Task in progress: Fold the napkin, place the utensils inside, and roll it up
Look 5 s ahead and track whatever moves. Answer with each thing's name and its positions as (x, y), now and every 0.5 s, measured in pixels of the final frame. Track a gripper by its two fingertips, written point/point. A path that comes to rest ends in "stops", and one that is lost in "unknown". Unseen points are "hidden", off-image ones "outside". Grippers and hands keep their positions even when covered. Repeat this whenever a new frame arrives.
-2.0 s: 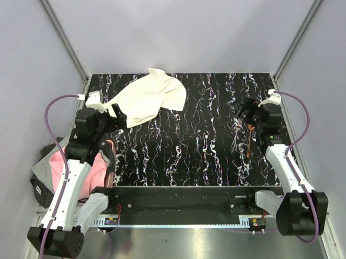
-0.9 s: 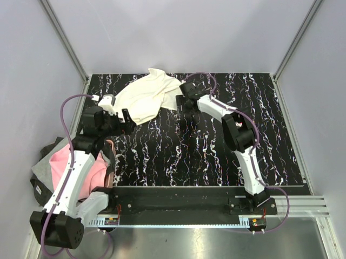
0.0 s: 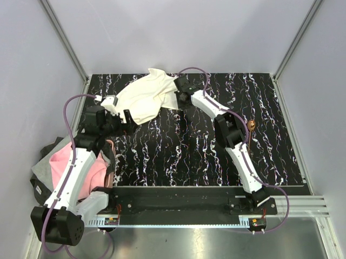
white cloth napkin: (147, 98) (157, 104) (167, 110) (167, 115) (164, 122) (163, 123) (162, 120) (162, 120) (162, 120) (158, 120) (157, 120)
robot's left gripper: (121, 126)/(137, 125) (138, 132)/(155, 132) (146, 133)/(162, 135) (156, 129)/(156, 129) (149, 104)/(149, 104) (122, 101)/(134, 102) (138, 125)/(153, 125) (152, 124)/(165, 125) (157, 126)/(157, 126) (110, 101)/(121, 98) (133, 125)/(148, 127)
robot's right gripper: (182, 109)/(182, 109) (201, 129)/(201, 129) (210, 139)/(210, 139) (210, 139)/(210, 139) (213, 129)/(213, 129) (212, 125)/(212, 125) (210, 128)/(210, 128) (210, 130)/(210, 130) (210, 130)/(210, 130) (221, 130)/(221, 130) (220, 129)/(220, 129)

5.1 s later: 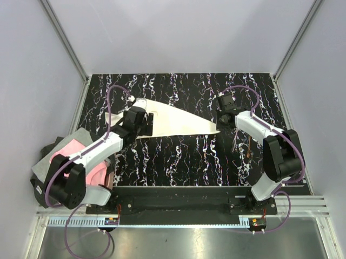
white cloth napkin: (157, 120) (157, 120) (158, 120) (160, 119) (163, 117) (172, 114) (176, 110) (146, 104) (122, 112) (145, 116) (171, 119)
robot's left gripper: (133, 127)/(149, 128) (138, 133)/(149, 136) (141, 130)/(146, 132) (142, 128)/(142, 128) (125, 87)/(125, 87) (106, 53)/(106, 53) (121, 55)/(121, 55) (100, 63)/(100, 63) (120, 66)/(120, 66) (168, 60)/(168, 60) (140, 107)/(140, 107)
robot's right gripper: (220, 129)/(220, 129) (220, 130)/(220, 130) (219, 130)/(219, 130) (221, 128)/(221, 128) (229, 90)/(229, 90) (267, 53)/(267, 53) (248, 57)/(248, 57) (277, 64)/(277, 64) (227, 85)/(227, 85) (220, 98)/(220, 98) (210, 123)/(214, 123)

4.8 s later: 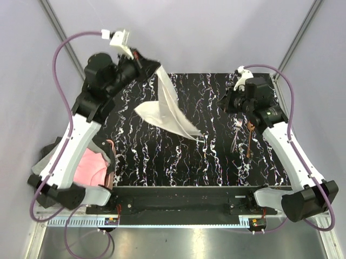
white cloth napkin: (167, 111) (175, 127) (175, 127) (174, 126) (174, 126) (168, 124) (172, 116) (175, 125) (173, 138) (173, 135) (174, 133)
robot's left gripper: (159, 62)/(159, 62) (134, 130)/(134, 130) (132, 129)/(132, 129) (131, 129)/(131, 129) (130, 125)/(130, 125) (125, 100)/(125, 100) (106, 79)/(106, 79) (95, 82)/(95, 82) (117, 97)/(127, 93) (116, 91)/(130, 84) (118, 96)/(135, 93)
robot's right gripper: (217, 104)/(218, 104) (207, 133)/(213, 133) (203, 141)/(210, 141) (208, 142)/(208, 142) (209, 135)/(209, 135) (222, 106)/(222, 106) (243, 79)/(243, 79) (249, 77)/(249, 77) (207, 87)/(209, 86) (200, 87)/(214, 83) (212, 131)/(226, 134)

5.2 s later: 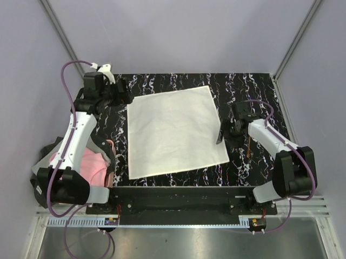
white cloth napkin: (174, 132) (174, 132) (174, 132) (174, 132) (174, 132) (174, 132) (175, 131) (171, 128) (163, 126) (159, 122) (157, 121)
robot's right gripper: (217, 143)/(230, 146) (224, 158)/(231, 161) (225, 160)/(230, 162) (226, 158)/(231, 160) (228, 157)/(232, 159) (228, 158)/(228, 159) (232, 152)/(232, 152) (214, 128)/(214, 128) (170, 113)/(170, 113) (145, 102)/(145, 102) (136, 100)/(136, 100)

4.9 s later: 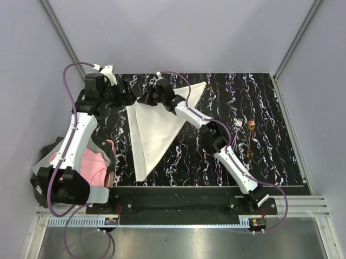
white cloth napkin: (158, 121) (156, 120) (154, 119) (154, 118) (154, 118) (154, 118) (154, 118) (154, 118) (154, 118) (156, 117) (175, 116)
robot's left gripper: (118, 99)/(135, 97) (118, 100)/(135, 97) (118, 100)/(135, 97) (118, 99)/(135, 97) (118, 100)/(134, 97) (119, 102)/(135, 99) (139, 113)/(155, 112) (147, 137)/(162, 133) (151, 150)/(165, 146) (153, 146)/(167, 142) (153, 142)/(168, 141)
robot's right gripper: (138, 102)/(138, 102) (133, 97)/(133, 97) (131, 92)/(131, 92) (132, 94)/(132, 94) (127, 97)/(135, 100) (145, 94)/(154, 96) (185, 96)/(193, 101) (186, 101)/(192, 106) (186, 101)/(189, 103) (190, 103)/(190, 103) (217, 108)/(217, 108)

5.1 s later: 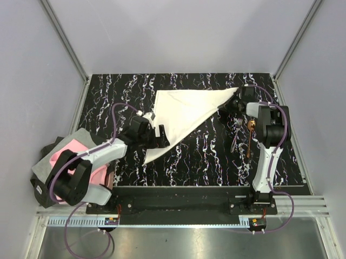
white cloth napkin: (181, 115) (184, 118) (185, 119) (185, 119) (185, 119) (185, 119) (186, 119) (186, 119) (189, 123) (189, 125) (189, 128)
robot's left gripper: (154, 145)/(169, 144) (163, 159)/(178, 159) (168, 145)/(184, 146) (152, 107)/(162, 106) (158, 100)/(164, 100) (160, 100)/(164, 100) (161, 100)/(163, 100) (162, 100)/(162, 100) (159, 107)/(159, 107) (148, 125)/(149, 124) (142, 119)/(156, 116)
robot's right gripper: (218, 108)/(218, 108) (223, 108)/(223, 108) (220, 104)/(225, 108) (220, 93)/(226, 97) (200, 113)/(206, 116) (200, 114)/(207, 117) (200, 116)/(207, 120) (201, 117)/(207, 121) (200, 124)/(207, 128) (190, 129)/(197, 132) (175, 146)/(182, 148)

